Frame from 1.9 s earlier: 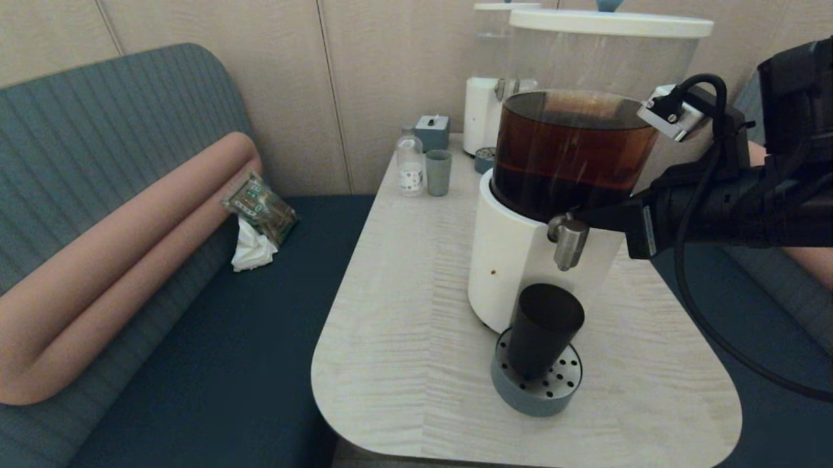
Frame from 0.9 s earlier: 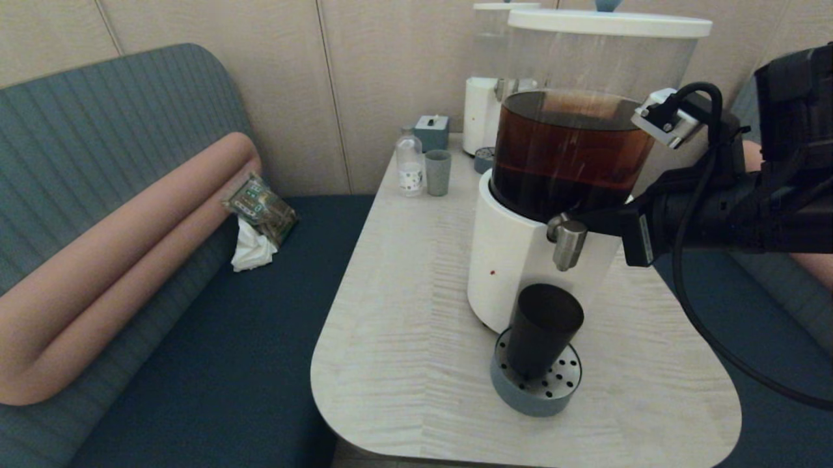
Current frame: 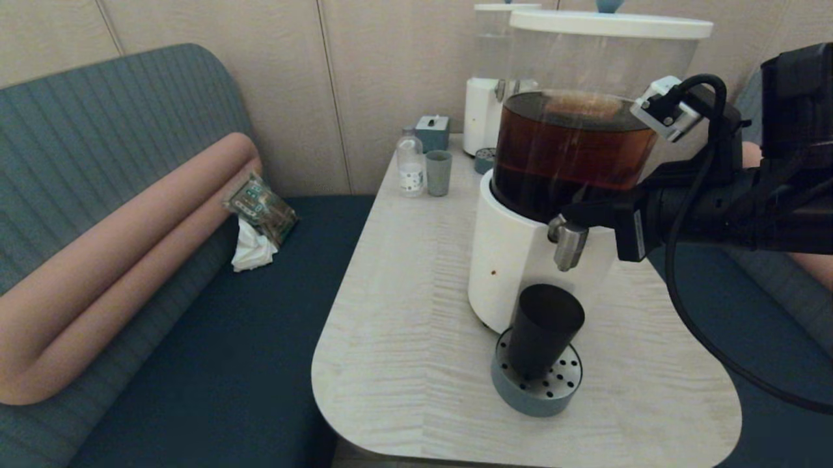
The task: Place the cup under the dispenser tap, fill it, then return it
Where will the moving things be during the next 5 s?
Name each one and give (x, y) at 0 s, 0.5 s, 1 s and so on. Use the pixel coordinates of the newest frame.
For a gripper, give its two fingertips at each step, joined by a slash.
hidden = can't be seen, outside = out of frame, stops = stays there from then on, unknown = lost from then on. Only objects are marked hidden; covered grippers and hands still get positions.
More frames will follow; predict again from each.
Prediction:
robot's right gripper: (566, 207)/(567, 207) (572, 204)/(573, 203) (579, 205)/(580, 204) (580, 215)/(581, 214) (571, 213)/(572, 213) (565, 213)/(566, 212) (563, 210)/(564, 209) (559, 211)/(561, 210) (553, 210)/(554, 209) (553, 211)/(554, 210) (548, 203)/(549, 202)

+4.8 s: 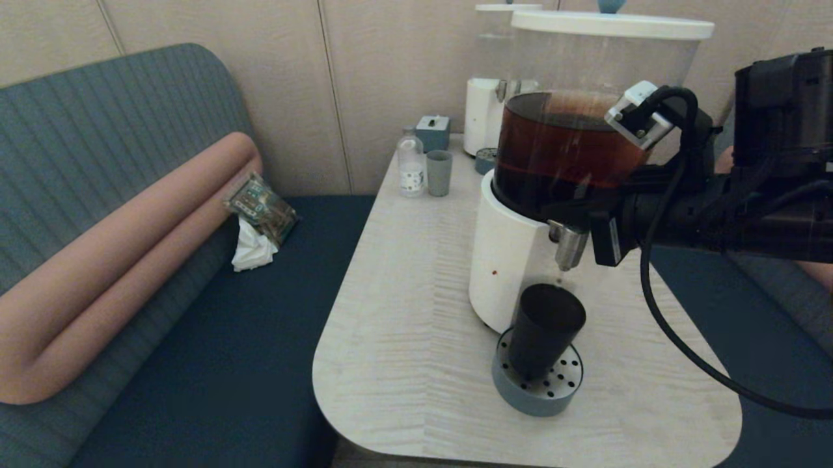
robot's right gripper: (549, 205)/(550, 205) (552, 198)/(553, 197) (607, 138)/(608, 137) outside outside outside outside outside outside outside outside

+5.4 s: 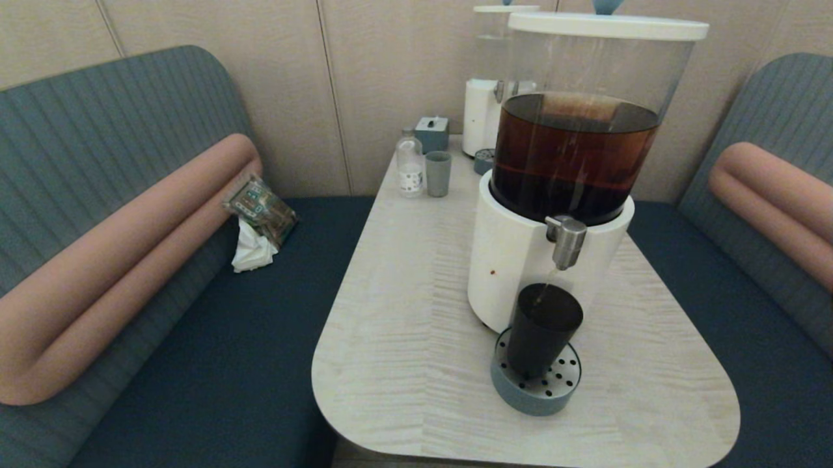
robot's left gripper: outside outside (117, 173)/(118, 173) (272, 171)/(273, 171) (367, 179)/(367, 179) (457, 198)/(458, 198) (510, 217)/(511, 218) (524, 220)/(525, 221) (542, 220)/(543, 221) (556, 214)/(557, 215) (559, 213)/(561, 214)

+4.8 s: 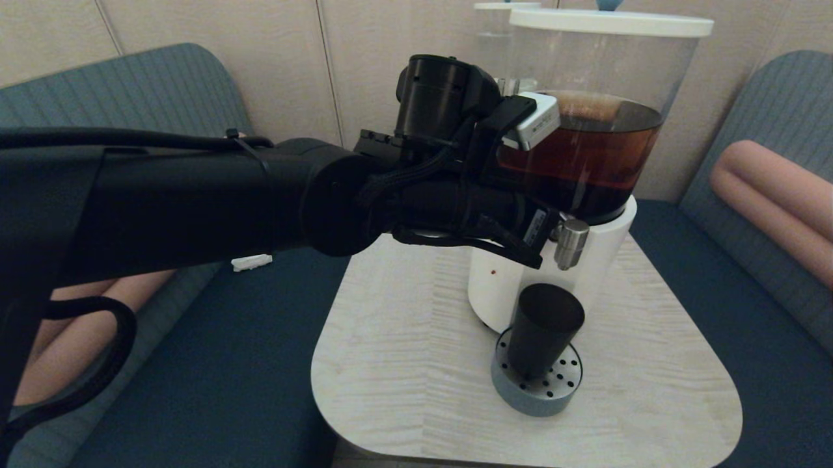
robot's left gripper: (558, 214)/(559, 215) (566, 205)/(568, 206) (574, 212)/(575, 213) (570, 212)/(572, 213) (512, 219)/(514, 220) (367, 204)/(369, 205) (174, 252)/(175, 253) (108, 341)/(115, 369) (226, 342)/(239, 430) (404, 290)/(452, 352) (450, 293)/(495, 344)

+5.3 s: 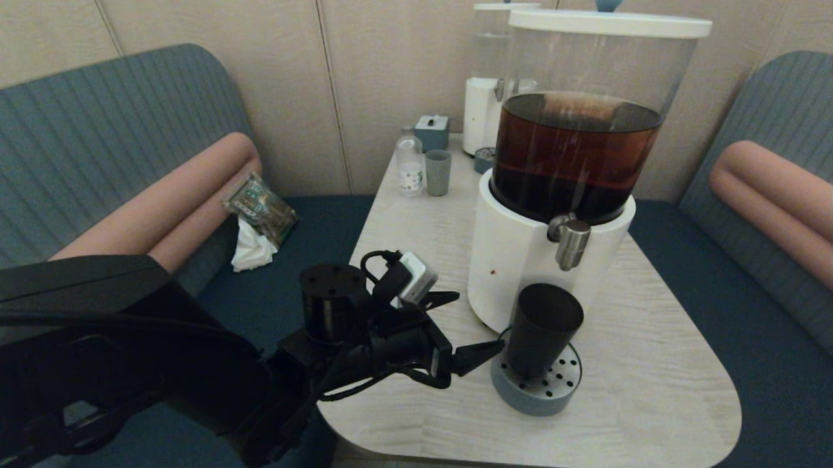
robot's left gripper: (459, 294)/(503, 341) (472, 287)/(516, 329) (481, 288)/(526, 331) (477, 305)/(519, 354) (486, 304)/(529, 355) (498, 307)/(542, 360) (504, 300)/(547, 352) (510, 298)/(554, 350) (518, 300)/(563, 354) (522, 297)/(567, 349) (523, 295)/(569, 345)

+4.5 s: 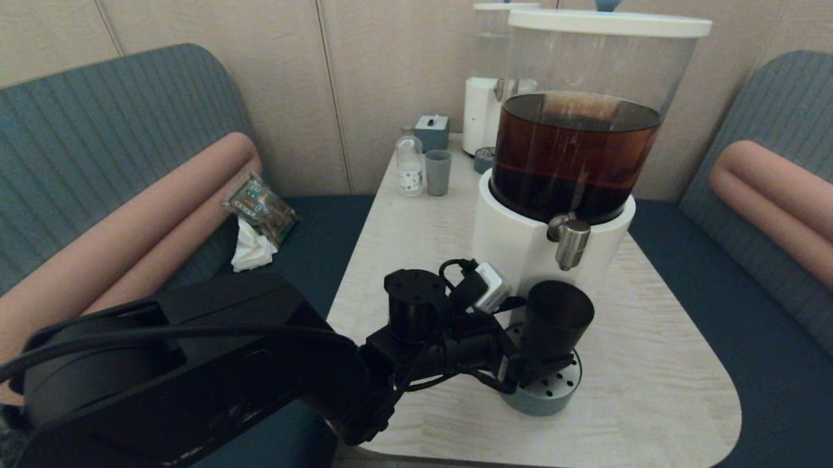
black cup: (553, 326) (553, 326) (552, 325) (550, 324) (544, 320) (539, 320) (528, 322) (510, 319) (467, 286) (420, 257) (390, 224)
robot's left gripper: (521, 297)/(567, 349) (523, 295)/(569, 346) (524, 296)/(569, 345) (526, 293)/(572, 341) (531, 297)/(563, 330) (532, 305)/(558, 333) (523, 305)/(549, 334) (504, 306)/(532, 336) (458, 277)/(489, 301) (410, 247)/(442, 262) (384, 218)/(413, 227)

